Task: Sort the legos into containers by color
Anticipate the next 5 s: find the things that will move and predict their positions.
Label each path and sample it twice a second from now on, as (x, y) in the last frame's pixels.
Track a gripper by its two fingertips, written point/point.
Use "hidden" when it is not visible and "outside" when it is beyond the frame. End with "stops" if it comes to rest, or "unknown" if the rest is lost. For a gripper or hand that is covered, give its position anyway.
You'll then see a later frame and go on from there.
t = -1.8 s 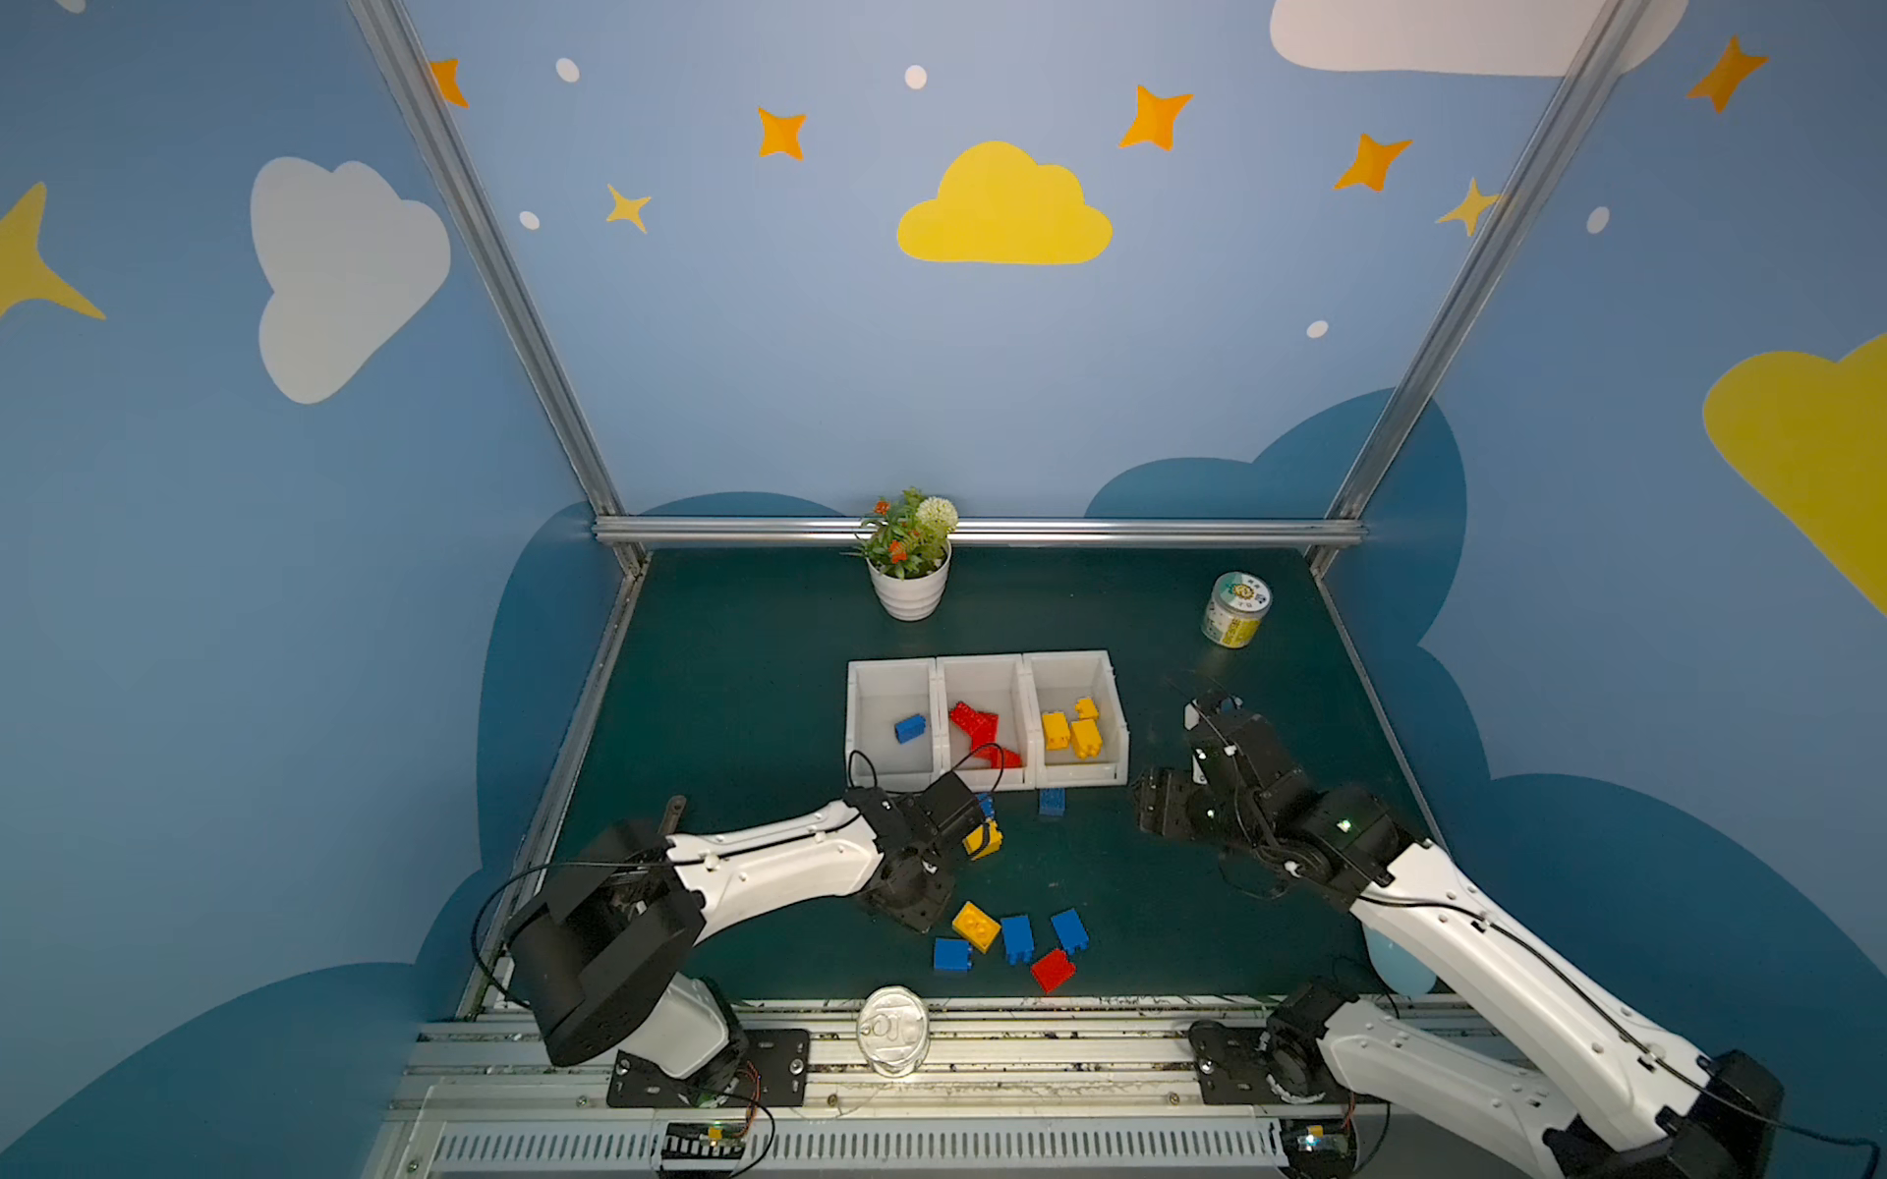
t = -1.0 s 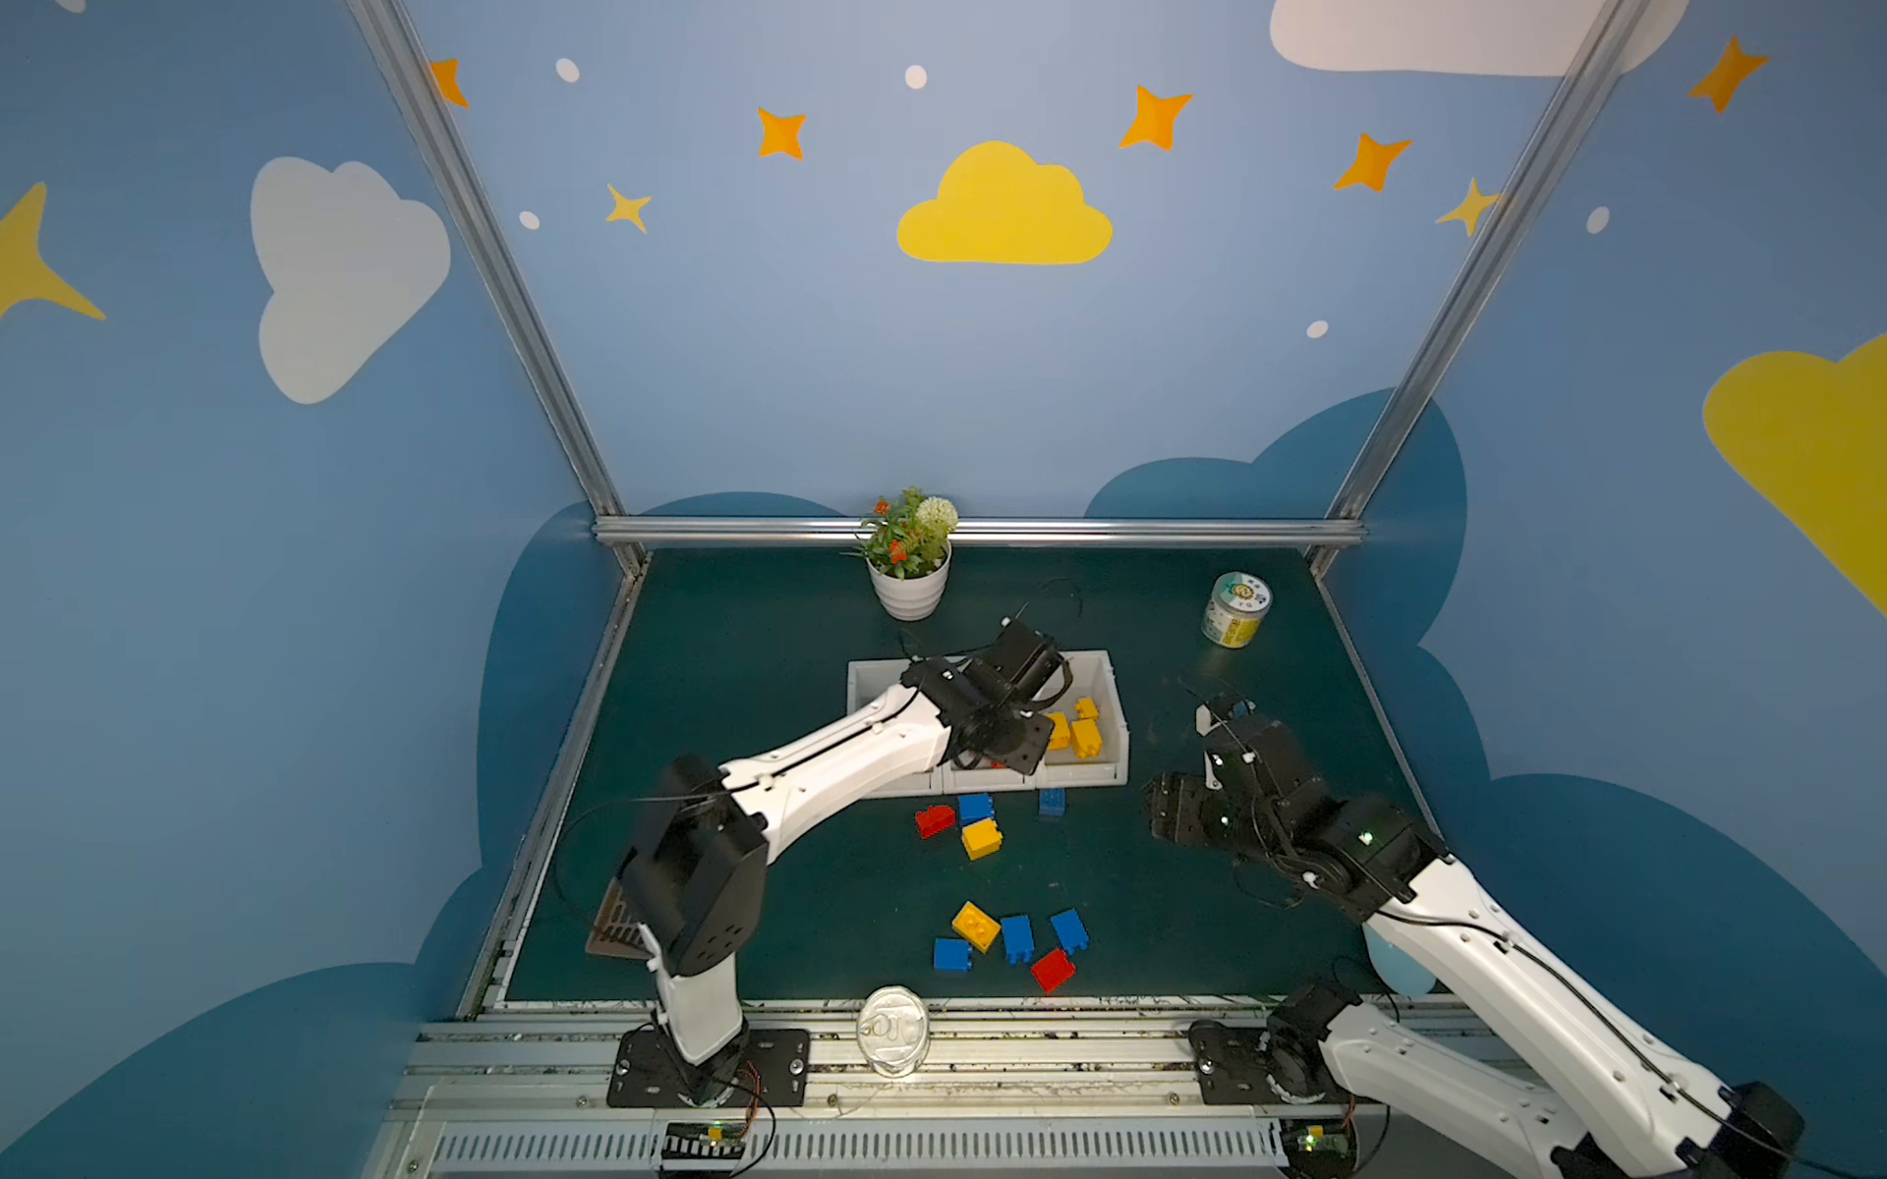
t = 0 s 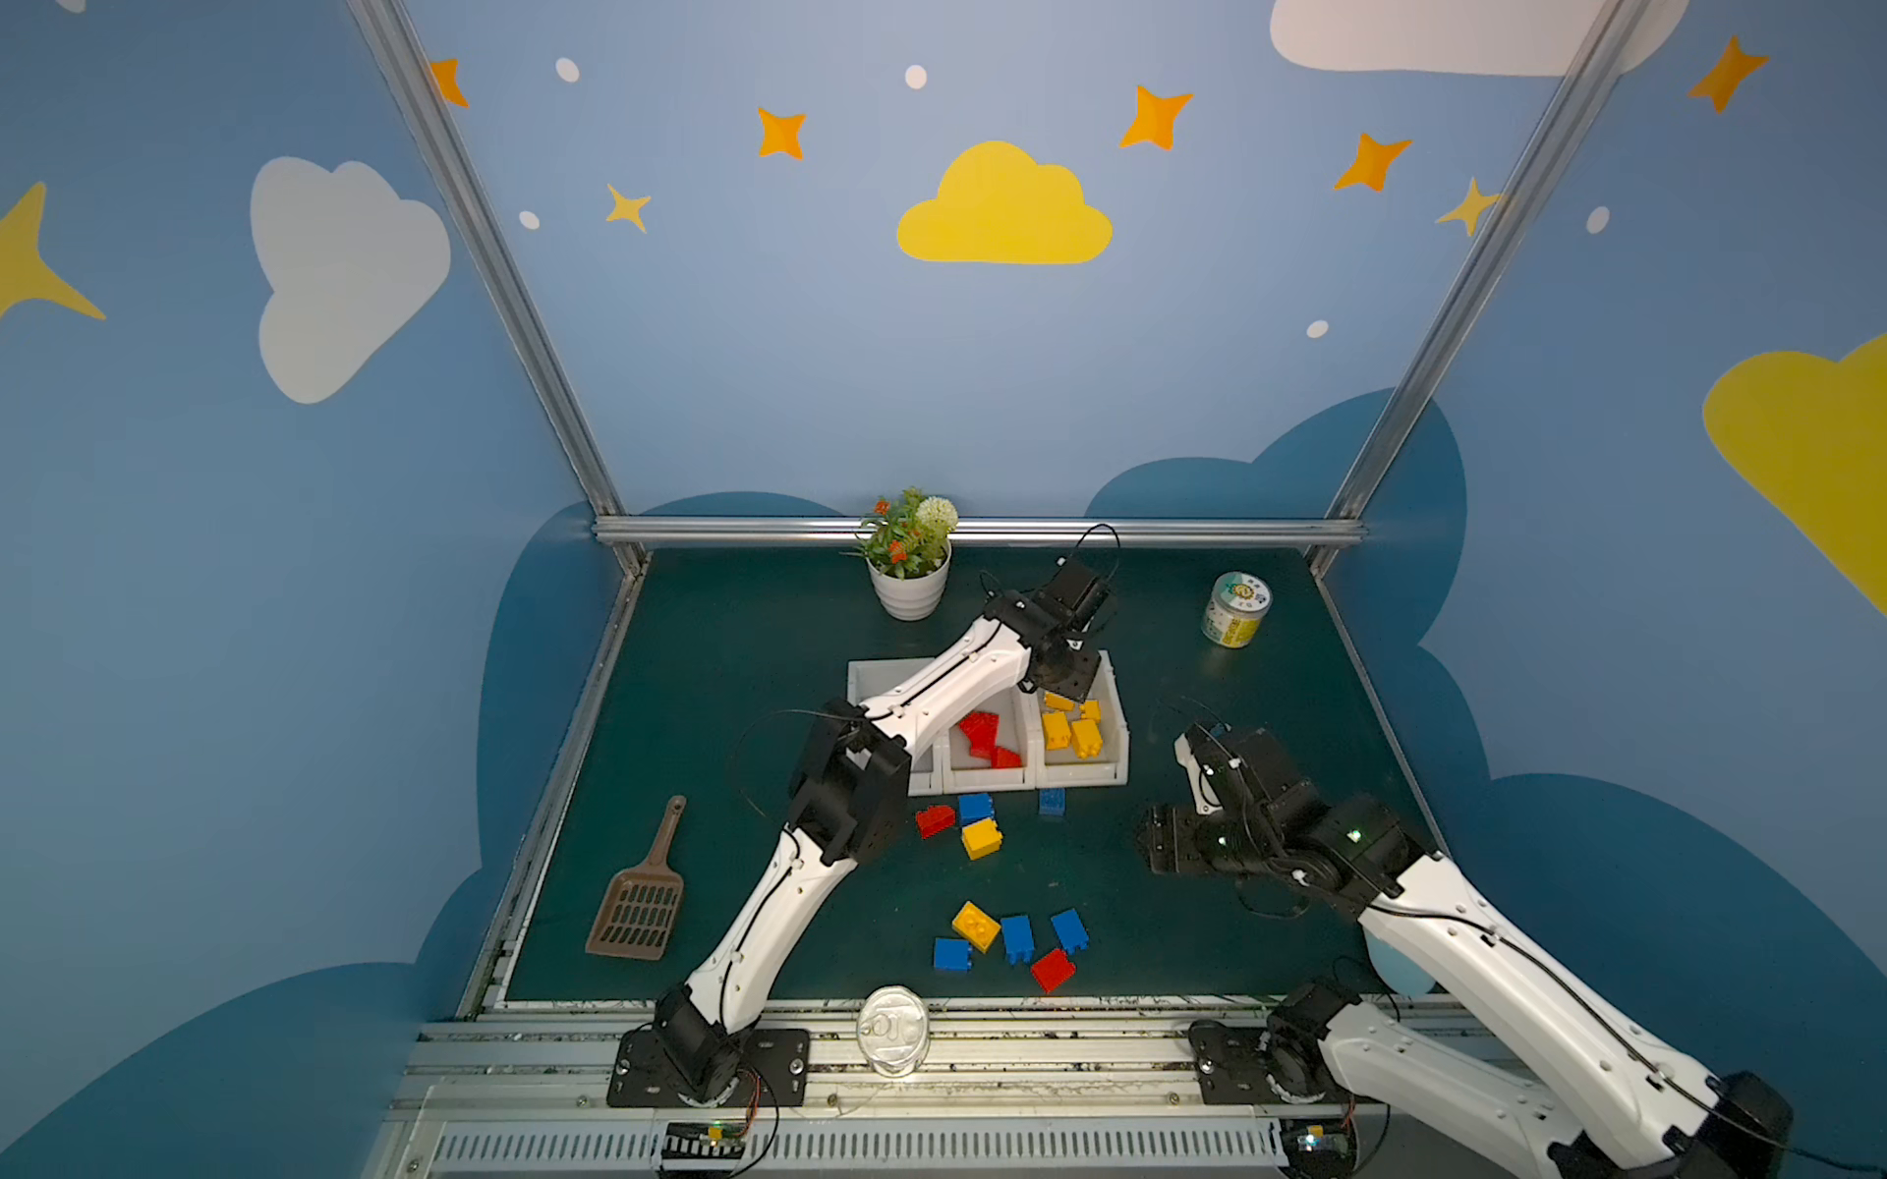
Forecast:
left gripper: (1041, 690)/(1079, 702) (1023, 696)/(1064, 707) (963, 738)/(967, 770) (918, 769)/(912, 809) (879, 796)/(873, 840) (870, 805)/(864, 849) (870, 808)/(864, 852) (868, 812)/(862, 856) (860, 817)/(855, 862) (848, 824)/(845, 868) (839, 835)/(837, 880)
right gripper: (1147, 822)/(1153, 870) (1147, 819)/(1153, 867) (1065, 859)/(1078, 901) (1024, 902)/(1050, 922) (997, 946)/(1038, 937) (1000, 949)/(1038, 940) (1002, 949)/(1035, 940) (1000, 951)/(1033, 942) (966, 882)/(997, 879) (910, 766)/(938, 773) (886, 741)/(914, 752)

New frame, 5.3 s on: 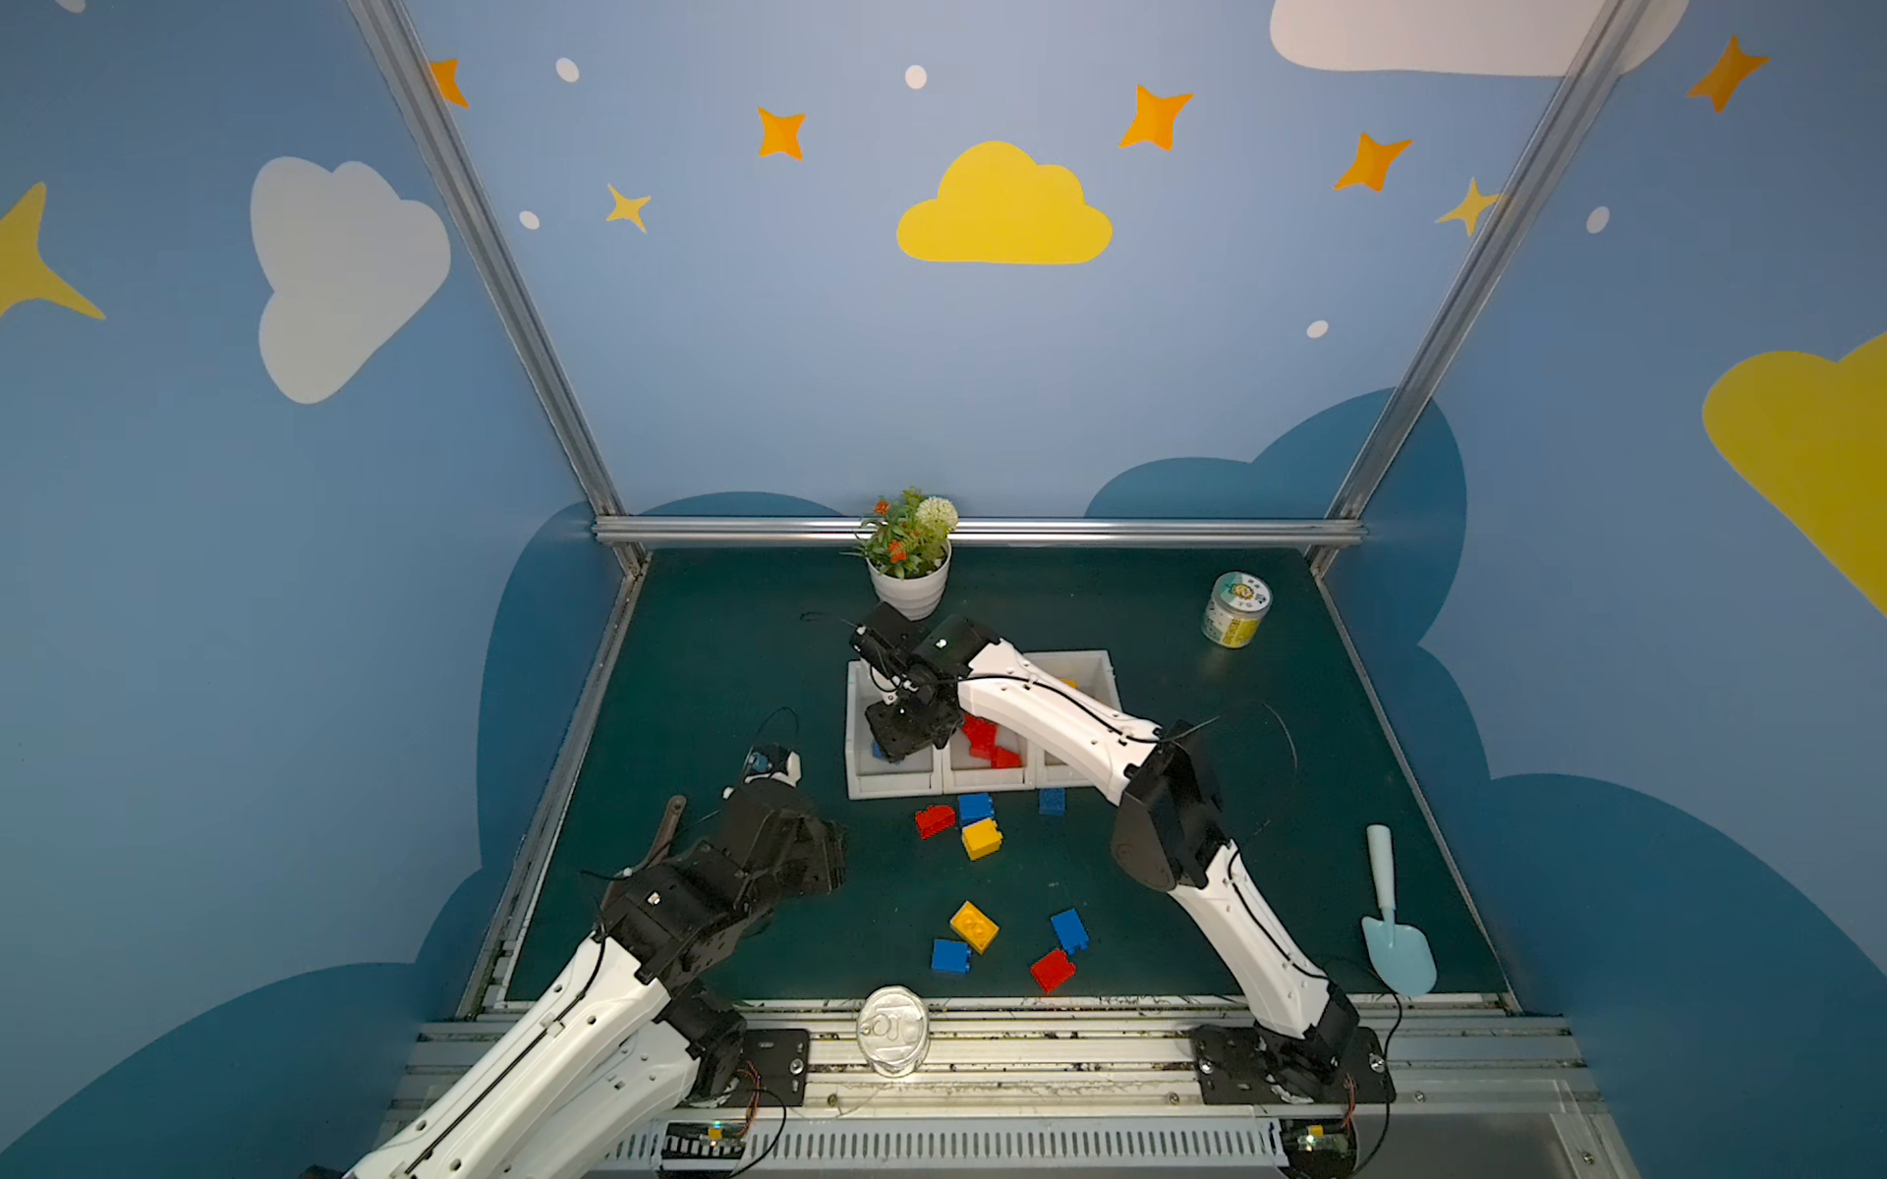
yellow lego brick: (976, 926) (976, 926) (976, 926) hidden hidden hidden hidden (1053, 710) stops
left gripper: (834, 843)/(831, 887) (849, 843)/(840, 890) (929, 870)/(905, 911) (942, 891)/(939, 924) (956, 913)/(973, 938) (982, 875)/(1011, 894) (1026, 749)/(1056, 765) (1040, 697)/(1075, 713) (1036, 689)/(1076, 704) (1007, 700)/(1038, 721) (961, 728)/(975, 758)
right gripper: (876, 740)/(905, 752) (909, 710)/(932, 743) (1082, 775)/(1094, 817) (1123, 798)/(1133, 841) (1164, 821)/(1171, 866) (1188, 835)/(1194, 882) (1186, 836)/(1194, 884) (1178, 837)/(1187, 882) (1174, 837)/(1182, 881) (1149, 857)/(1163, 890) (1107, 889)/(1130, 903)

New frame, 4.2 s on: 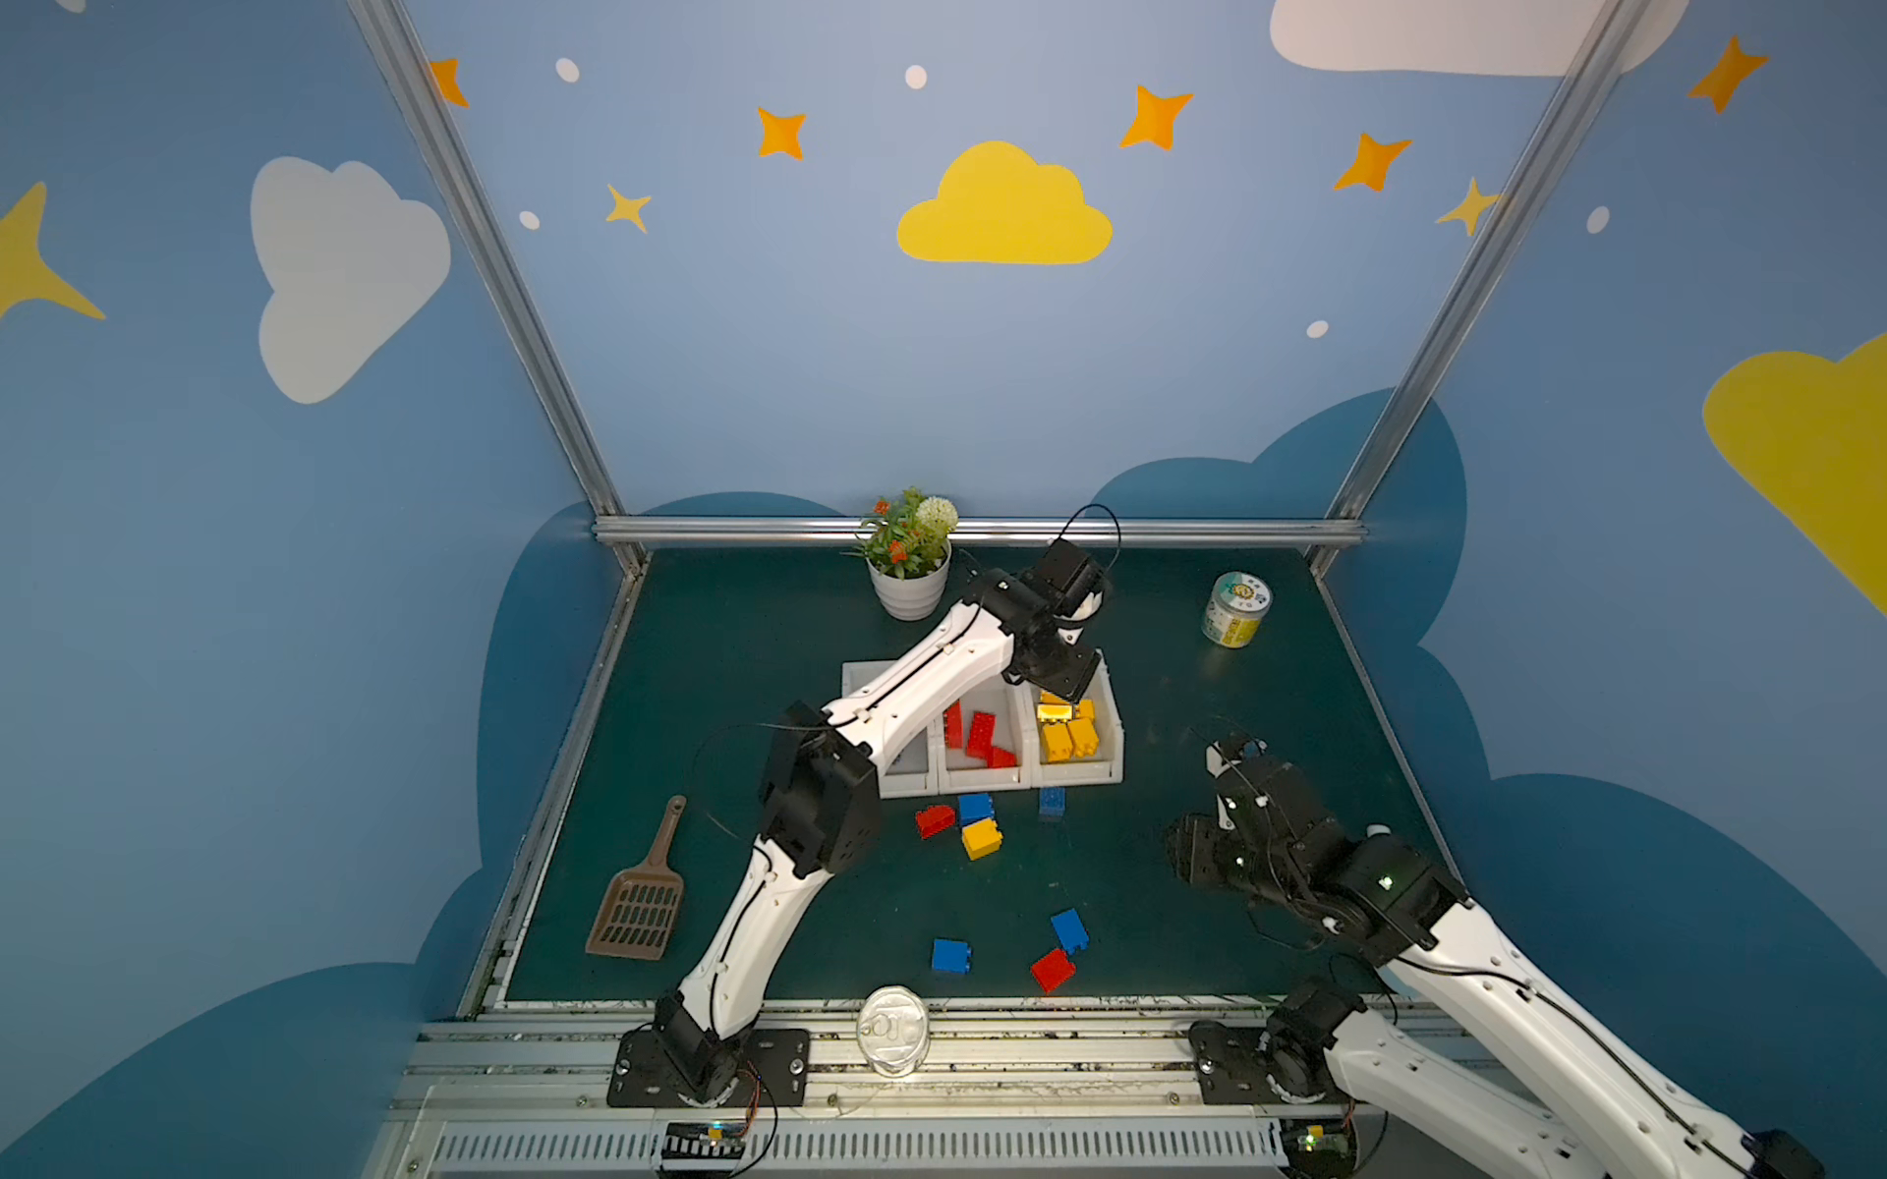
blue lego brick: (1070, 931) (1070, 932) (1070, 933) (1070, 934) hidden hidden (911, 758) (911, 759) hidden (911, 760) (911, 760)
left gripper: (1035, 684)/(1076, 699) (989, 711)/(1013, 736) (942, 739)/(950, 773) (896, 766)/(887, 811) (886, 780)/(877, 824) (875, 793)/(866, 837) (865, 806)/(856, 852) (861, 812)/(852, 858) (893, 831)/(880, 874) (980, 877)/(958, 915) (1033, 940)/(1046, 967)
right gripper: (1174, 837)/(1182, 881) (1132, 870)/(1150, 895) (1091, 902)/(1117, 909) (1050, 934)/(1085, 923) (993, 841)/(1025, 838) (937, 747)/(964, 754) (904, 734)/(933, 739) (888, 732)/(923, 740) (941, 703)/(970, 725) (1067, 741)/(1084, 780) (1161, 821)/(1171, 867)

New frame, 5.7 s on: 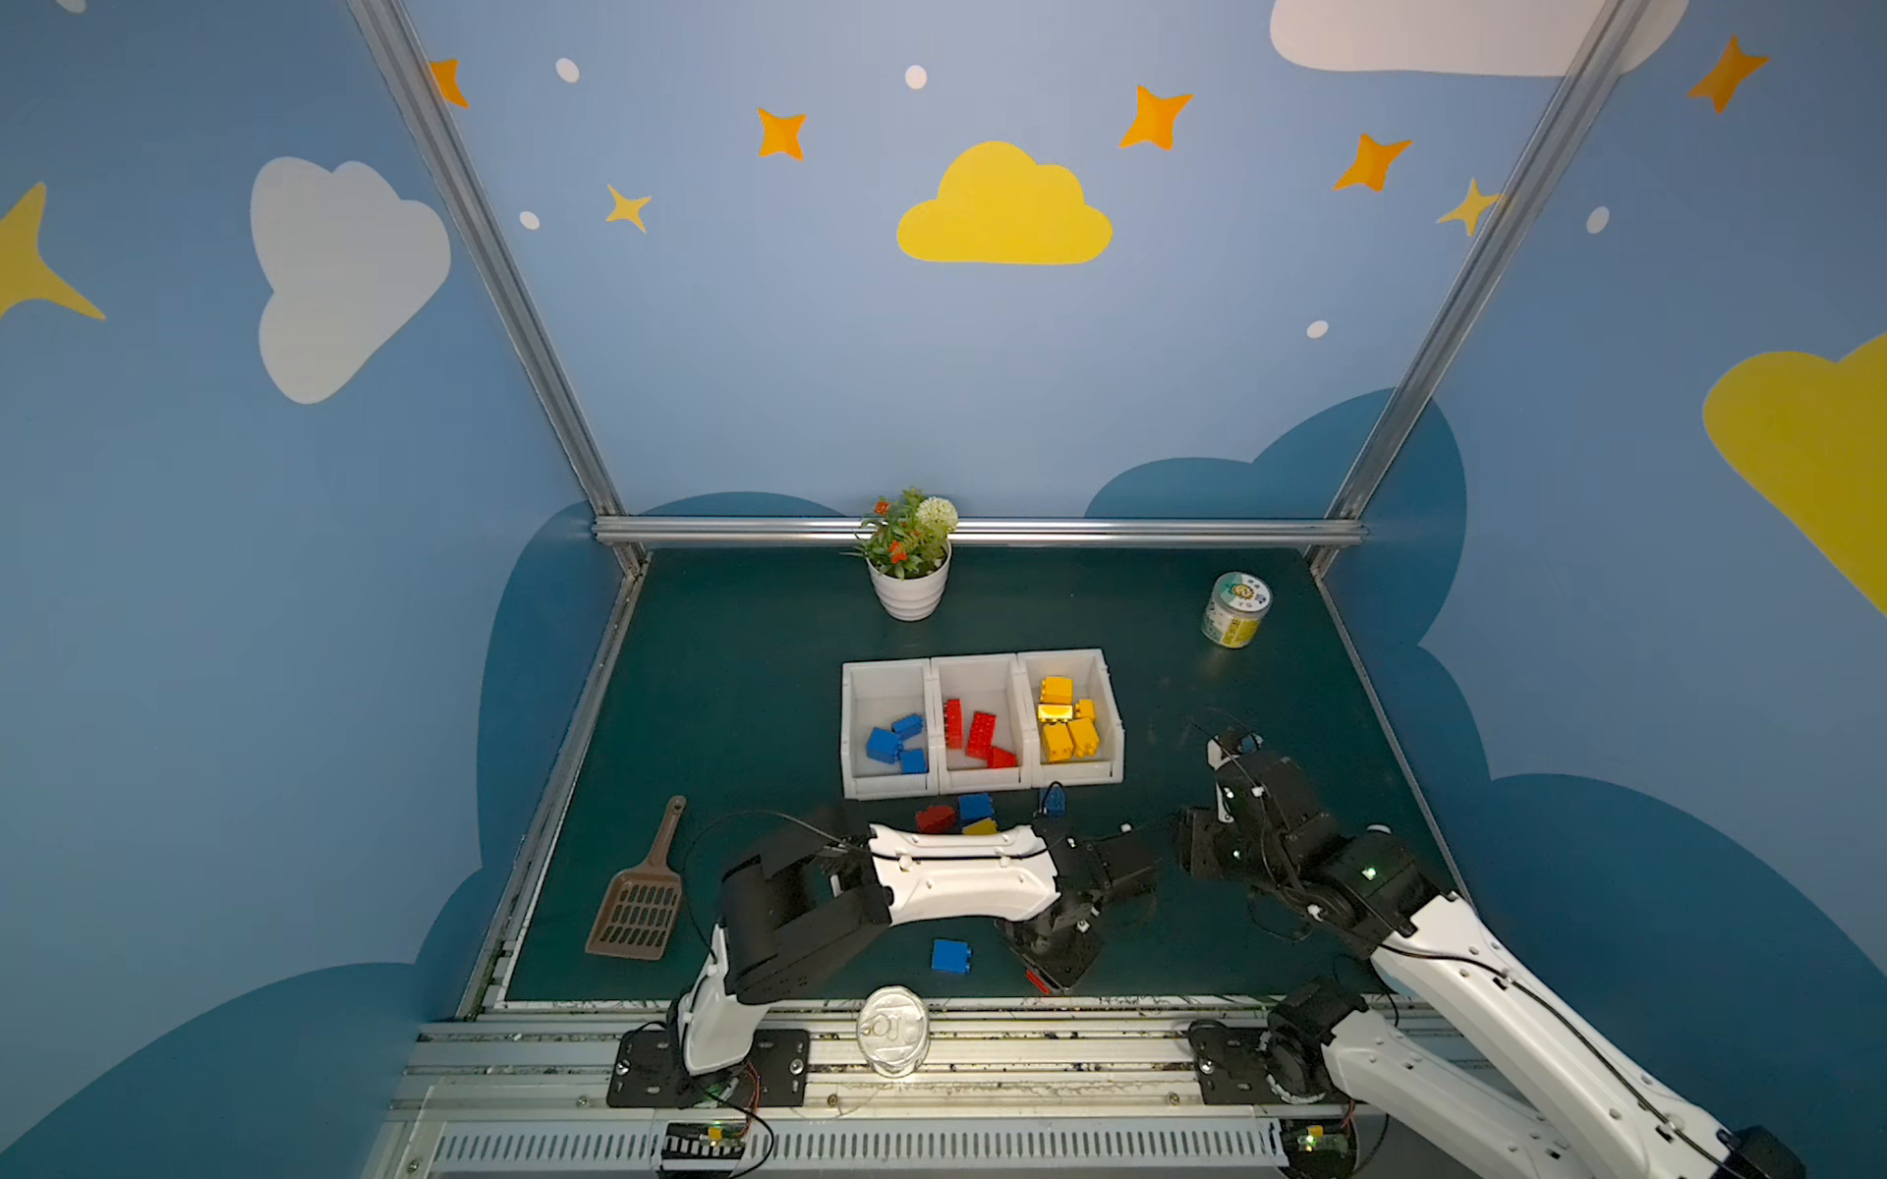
red lego brick: (1044, 976) (1044, 976) hidden (964, 734) (964, 758) (964, 763) hidden (964, 763) (964, 763) (964, 763) hidden
left gripper: (1032, 967)/(1064, 984) (1015, 902)/(1048, 917) (984, 783)/(1018, 795) (967, 727)/(1005, 742) (952, 716)/(991, 729) (888, 716)/(889, 752) (836, 758)/(831, 802) (820, 785)/(817, 829) (820, 800)/(817, 847) stops
right gripper: (1185, 825)/(1194, 872) (1186, 824)/(1194, 871) (1188, 822)/(1194, 869) (1188, 820)/(1194, 867) (1162, 808)/(1171, 852) (1059, 802)/(1070, 844) (948, 875)/(971, 903) (928, 933)/(972, 930) (925, 942)/(970, 939) (935, 939)/(973, 936) (944, 918)/(982, 915)

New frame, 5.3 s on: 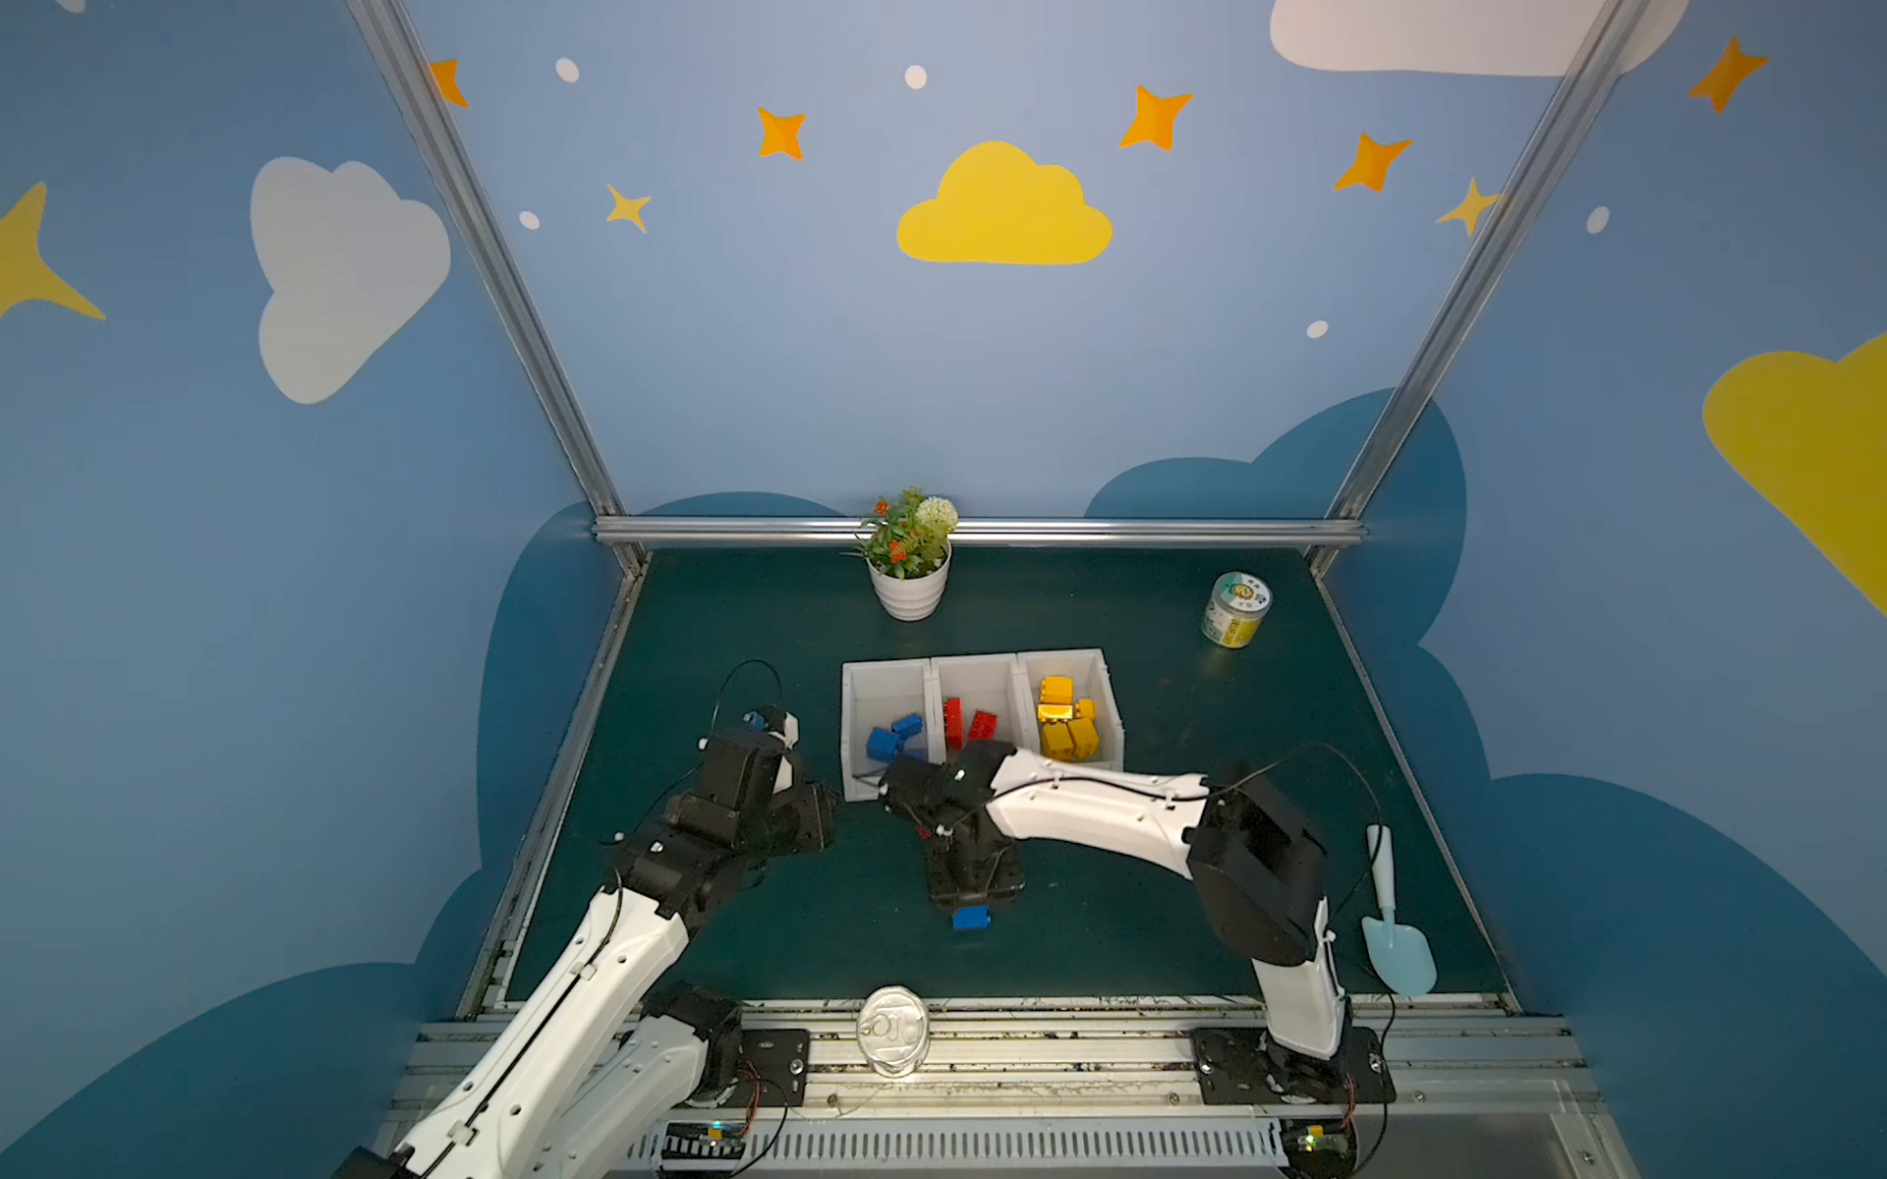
blue lego brick: (970, 917) hidden (893, 719) (879, 712) stops
yellow lego brick: hidden hidden (982, 840) (982, 840) (982, 840) (982, 840) (989, 842) (997, 847) (1005, 852) (1015, 860) hidden
left gripper: (823, 805)/(820, 849) (826, 810)/(821, 854) (831, 816)/(825, 860) (857, 822)/(849, 864) (894, 829)/(897, 864) (948, 838)/(980, 856) (975, 840)/(1013, 852) (985, 848)/(1021, 860) (993, 855)/(1027, 869) (1004, 863)/(1036, 878) (1029, 829)/(1062, 842)
right gripper: (949, 905)/(988, 902) (907, 778)/(942, 780) (869, 694)/(909, 702) (924, 682)/(951, 707) (1000, 696)/(1017, 734) (1095, 750)/(1110, 793) (1122, 770)/(1136, 814) (1131, 776)/(1142, 820) (1142, 782)/(1149, 828) stops

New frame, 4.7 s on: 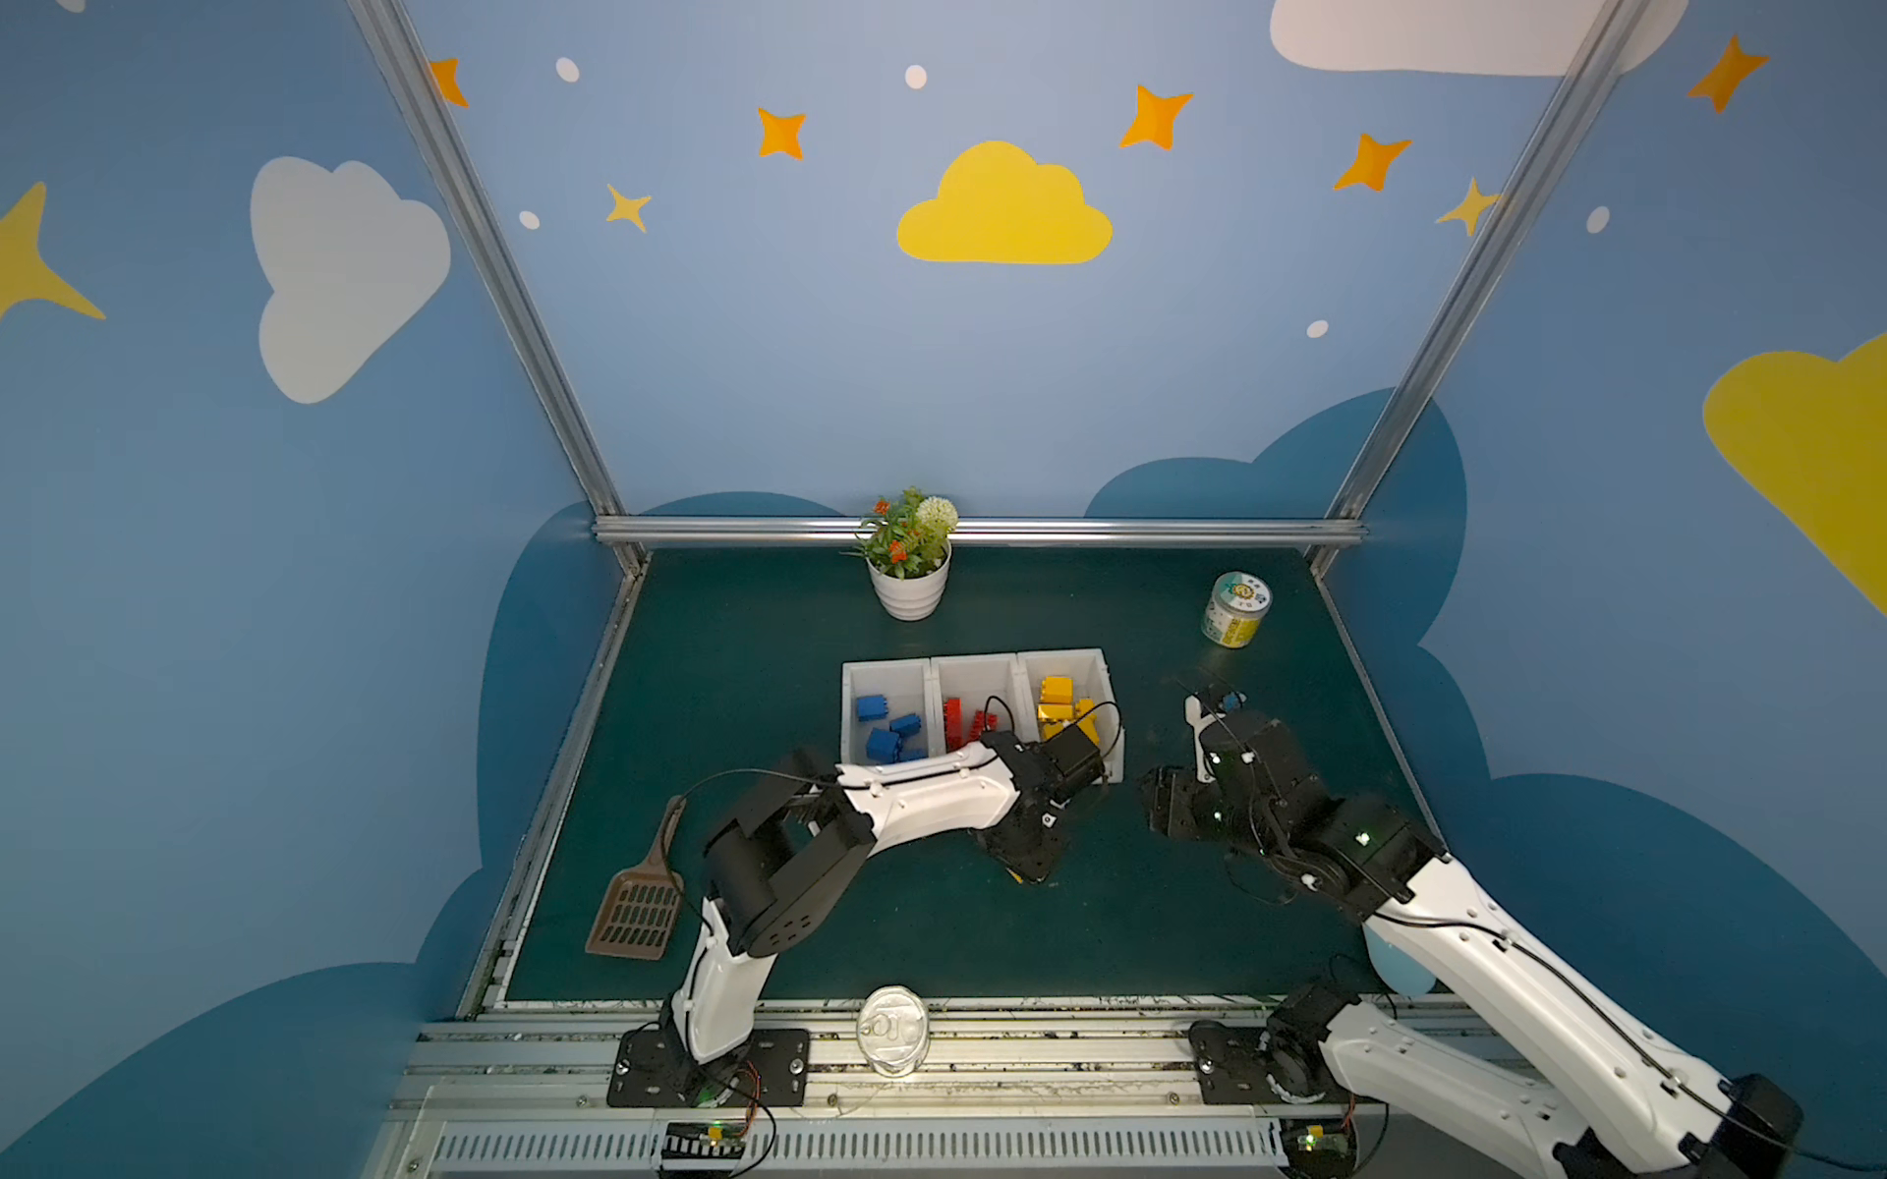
yellow lego brick: (1020, 864) hidden hidden (1076, 699) (1076, 699) (1076, 699) hidden hidden (1076, 699) (1076, 699) hidden
blue lego brick: hidden (976, 808) (976, 808) (976, 808) (976, 808) (976, 808) (976, 808) (976, 808) (976, 811) (970, 849) hidden
left gripper: (1008, 867)/(1041, 881) (1043, 804)/(1076, 816) (1061, 695)/(1091, 704) (1051, 693)/(1090, 704) (1020, 693)/(1058, 704) (943, 698)/(932, 737) (837, 755)/(831, 799) (826, 772)/(820, 816) (823, 775)/(820, 822) stops
right gripper: (1153, 787)/(1159, 834) (1155, 789)/(1163, 836) (1175, 793)/(1181, 840) (1180, 793)/(1185, 840) (1159, 793)/(1165, 840) (1079, 795)/(1093, 834) (961, 805)/(1000, 805) (958, 808)/(997, 808) (961, 814)/(994, 811) (955, 855)/(988, 849) (895, 736)/(927, 737)

